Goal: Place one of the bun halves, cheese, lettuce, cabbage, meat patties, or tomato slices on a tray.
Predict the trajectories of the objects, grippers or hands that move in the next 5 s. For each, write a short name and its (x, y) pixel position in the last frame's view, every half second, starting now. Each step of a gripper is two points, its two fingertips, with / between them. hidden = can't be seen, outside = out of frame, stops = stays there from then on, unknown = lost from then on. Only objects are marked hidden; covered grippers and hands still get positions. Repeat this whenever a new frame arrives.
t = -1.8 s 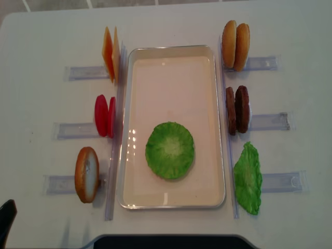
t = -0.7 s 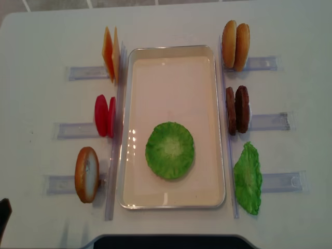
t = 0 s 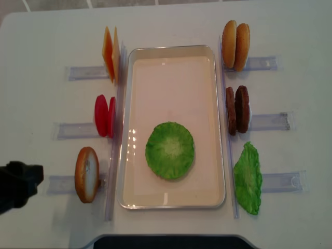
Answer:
red tomato slice: (112, 117) (112, 117) (112, 117) (112, 117) (112, 117) (112, 117) (112, 117) (112, 117) (112, 117) (111, 117) (112, 110)
black robot gripper: (36, 192)/(19, 202) (51, 120)/(31, 126) (63, 98)/(41, 101) (90, 96)/(69, 97) (108, 98)/(88, 98) (118, 107)/(96, 105) (122, 113)/(101, 111) (125, 114)/(105, 112) (125, 118)/(105, 116) (117, 122)/(108, 121) (112, 117)/(108, 115)

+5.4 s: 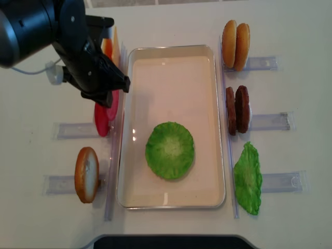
red tomato slice: (113, 100) (103, 111) (122, 118) (175, 115) (166, 106) (172, 128) (172, 139) (172, 144) (171, 147) stops
black robot gripper: (110, 106)/(107, 105) (101, 120)/(97, 119) (119, 127)/(116, 127) (171, 124)/(168, 125) (161, 115)/(158, 117) (166, 135)/(163, 137) (167, 144)/(164, 147) (167, 149)/(164, 152) (167, 151)/(164, 154) (167, 151)/(163, 154) (168, 150)/(160, 156)

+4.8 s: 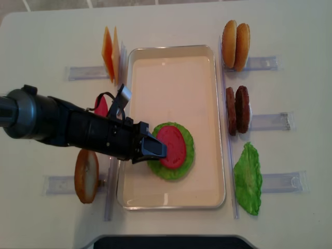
red tomato slice: (171, 147) (169, 149) (169, 152) (168, 153) stops
black robot gripper: (167, 151)/(163, 154) (169, 149)/(156, 159) (169, 152)/(155, 163) (163, 140)/(149, 149) (155, 121)/(139, 127) (130, 93)/(111, 96) (85, 97)/(63, 98) (53, 114)/(28, 115) (24, 164)/(5, 167) (8, 213)/(0, 217) outside

